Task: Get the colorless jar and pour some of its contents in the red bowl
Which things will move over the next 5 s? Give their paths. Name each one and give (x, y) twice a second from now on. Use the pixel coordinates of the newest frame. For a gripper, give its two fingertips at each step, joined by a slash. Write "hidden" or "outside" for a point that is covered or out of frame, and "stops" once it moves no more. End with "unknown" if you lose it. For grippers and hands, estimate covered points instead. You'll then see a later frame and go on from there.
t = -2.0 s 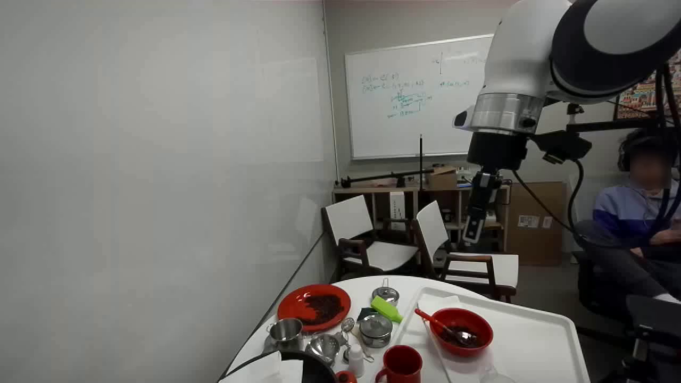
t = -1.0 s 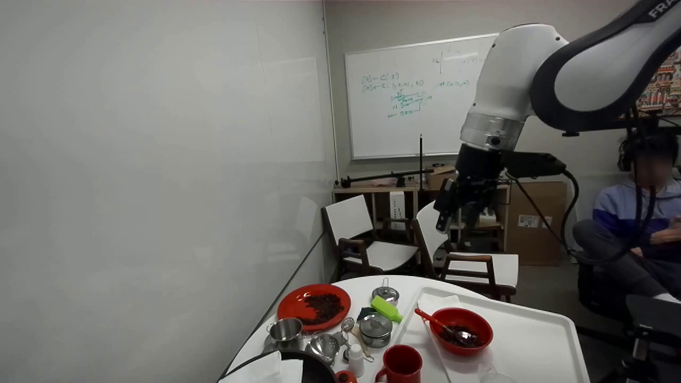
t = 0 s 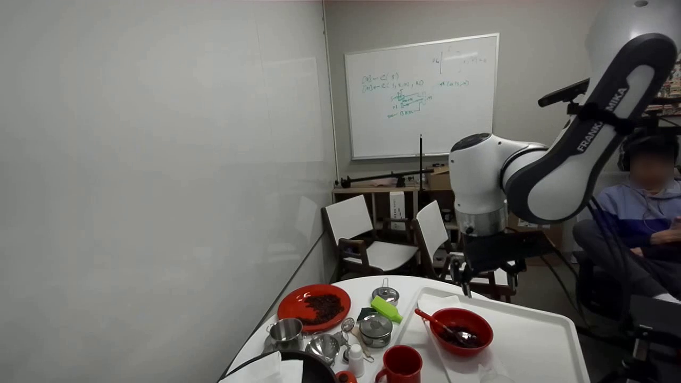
clear plastic jar: (496, 380) (496, 380) (496, 380) (496, 380) (496, 380) (496, 380) (492, 378) (487, 376) (473, 348) (465, 303) (469, 274)
gripper: (508, 287)/(468, 294) (505, 316)/(464, 324) (506, 324)/(465, 328) (491, 340)/(453, 343) (495, 353)/(460, 357) (505, 363)/(473, 371) (493, 371)/(479, 375) (480, 365)/(471, 367) (461, 323)/(452, 326) (457, 277)/(447, 278) (471, 251)/(462, 251)

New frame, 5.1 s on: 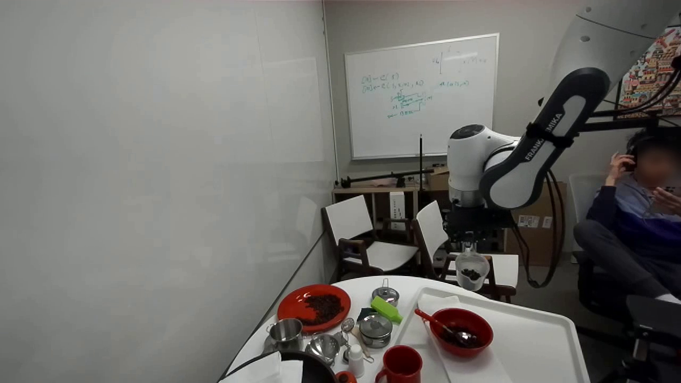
clear plastic jar: (471, 269) (464, 278) hidden hidden hidden hidden hidden (460, 232) (464, 246) hidden (460, 305)
gripper: (472, 249)/(462, 249) (463, 257)/(454, 258) (462, 262)/(452, 262) (466, 251)/(457, 251) (465, 240)/(456, 239) (459, 232)/(450, 231) (453, 225)/(444, 224) (457, 225)/(448, 224) (462, 241)/(453, 240) (463, 263)/(454, 262) (456, 285)/(446, 286)

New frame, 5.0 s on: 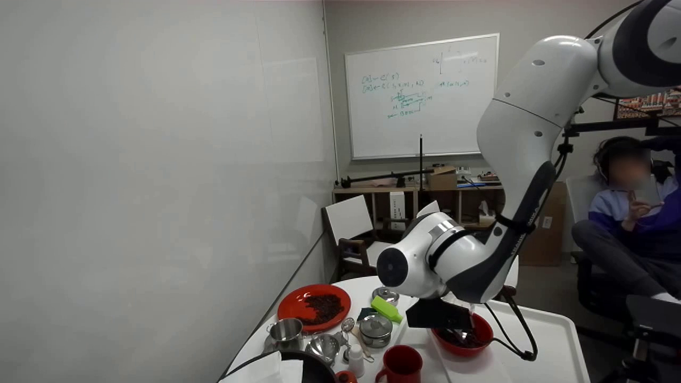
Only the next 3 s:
clear plastic jar: (460, 305) (460, 321) (468, 341) (483, 361) (487, 371) (487, 377) (487, 380)
gripper: (456, 285)/(446, 286) (454, 297)/(445, 299) (456, 312)/(447, 316) (472, 333)/(463, 339) (471, 348)/(462, 353) (470, 358)/(461, 363) (474, 358)/(456, 367)

